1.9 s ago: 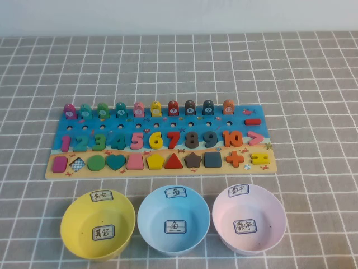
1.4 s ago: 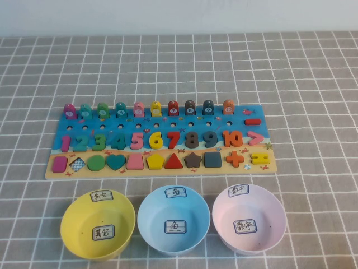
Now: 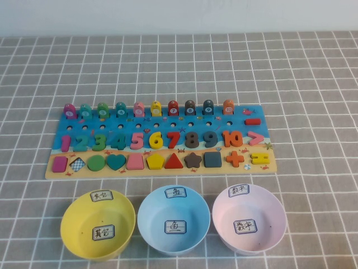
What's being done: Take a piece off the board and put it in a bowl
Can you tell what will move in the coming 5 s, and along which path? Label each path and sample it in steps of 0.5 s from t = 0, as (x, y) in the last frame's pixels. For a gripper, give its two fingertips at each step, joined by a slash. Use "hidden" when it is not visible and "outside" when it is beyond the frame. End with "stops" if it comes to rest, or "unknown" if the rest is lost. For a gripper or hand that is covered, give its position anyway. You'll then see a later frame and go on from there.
robot's left gripper: outside outside (28, 163)/(28, 163) (74, 168)/(74, 168) (63, 159)/(73, 161) (56, 160)/(74, 161) (55, 162)/(73, 163) (56, 157)/(74, 158) (55, 159)/(72, 159) (57, 162)/(75, 163) (62, 162)/(72, 162)

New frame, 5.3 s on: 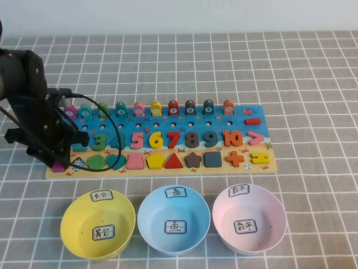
magenta rectangular block: (60, 164) (54, 157) (60, 176) (78, 204) hidden hidden hidden hidden (107, 235) stops
robot's left gripper: (62, 162)/(72, 162) (58, 152)/(67, 153) (56, 144)/(67, 145) (81, 209)/(93, 212) (91, 223)/(103, 224) (102, 226)/(113, 227) (105, 229)/(118, 232) (100, 222)/(120, 226) (87, 185)/(88, 185) (34, 209)/(35, 209) (42, 212)/(42, 212)

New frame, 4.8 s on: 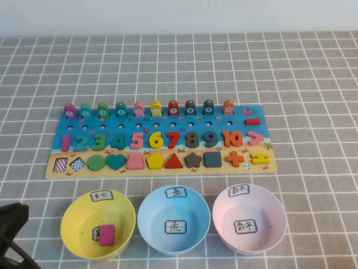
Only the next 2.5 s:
robot's left gripper: (31, 214)/(32, 214) outside outside (12, 257)/(12, 257) stops

